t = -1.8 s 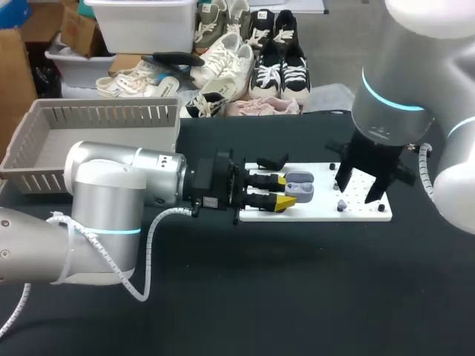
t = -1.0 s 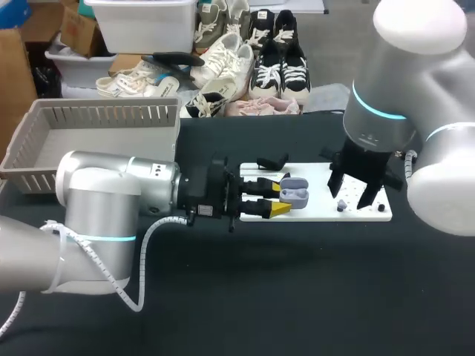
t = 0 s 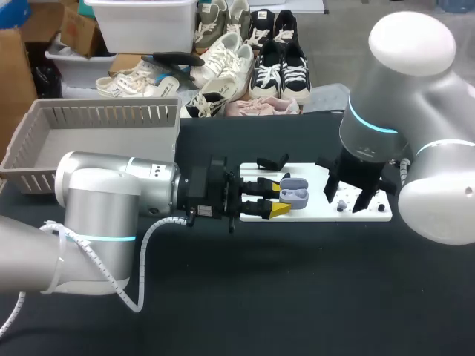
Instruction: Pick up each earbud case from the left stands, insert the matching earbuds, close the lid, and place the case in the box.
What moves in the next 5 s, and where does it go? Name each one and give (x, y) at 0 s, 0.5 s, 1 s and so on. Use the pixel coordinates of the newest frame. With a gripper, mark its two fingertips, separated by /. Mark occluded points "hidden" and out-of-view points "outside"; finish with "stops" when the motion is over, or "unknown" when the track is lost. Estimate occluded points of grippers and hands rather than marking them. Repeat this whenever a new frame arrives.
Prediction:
lavender earbud: (342, 204) (342, 204) (342, 204) (342, 204) (342, 204) (342, 204) (342, 204) (344, 203) (349, 191) (354, 177) (334, 166)
robot's right gripper: (334, 205)/(354, 213) (335, 208)/(354, 215) (335, 209)/(352, 215) (335, 209)/(350, 215) (336, 210)/(348, 215) (338, 211)/(345, 214) (339, 211)/(346, 214) (340, 210)/(347, 213) (347, 205)/(355, 208) (352, 185)/(359, 188) (332, 169)/(341, 171)

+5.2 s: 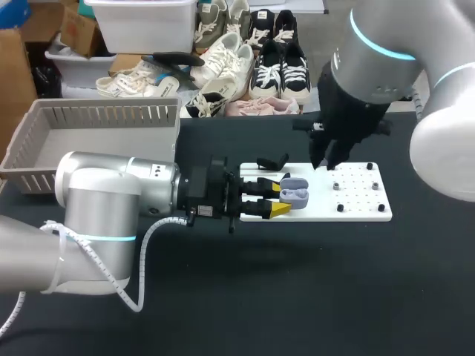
lavender earbud: (324, 162) (298, 172) (294, 174) (290, 175) (289, 179) (290, 184) (290, 186) stops
robot's right gripper: (318, 169)/(326, 170) (293, 179)/(302, 178) (290, 178)/(298, 176) (284, 178)/(292, 176) (286, 187)/(293, 185) (284, 190)/(292, 188) (285, 193)/(293, 191) stops

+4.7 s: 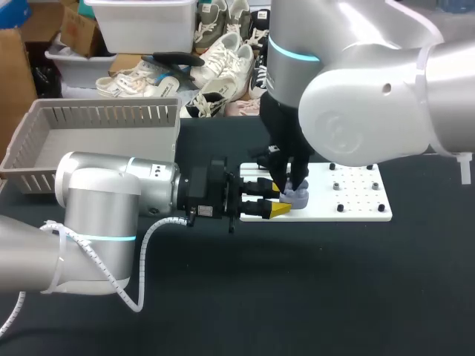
robot's right gripper: (284, 193)/(292, 191) (284, 194)/(292, 192) (284, 195)/(292, 193) (285, 197)/(293, 195) (285, 198)/(292, 196) (277, 194)/(295, 190) (280, 179)/(320, 171) (298, 171)/(345, 166) (297, 176)/(344, 172) (296, 181)/(342, 177) (297, 185)/(344, 181)

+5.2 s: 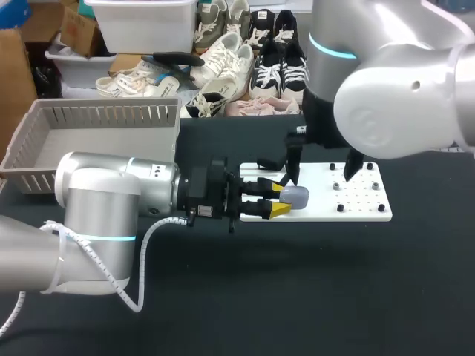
lavender earbud case: (294, 197) (294, 197) (282, 193) (239, 177) (192, 156) (160, 142) (147, 134) (135, 127) hidden hidden hidden
robot's left gripper: (289, 201)/(289, 211) (289, 201)/(289, 211) (282, 199)/(283, 210) (235, 183)/(237, 193) (188, 163)/(192, 172) (155, 151)/(160, 158) (133, 131)/(139, 136) (131, 139)/(138, 142) (126, 140)/(143, 147) (142, 126)/(164, 144) (170, 134)/(190, 155)
robot's right gripper: (298, 186)/(345, 182) (305, 171)/(353, 170) (321, 171)/(370, 170) (327, 170)/(376, 170) stops

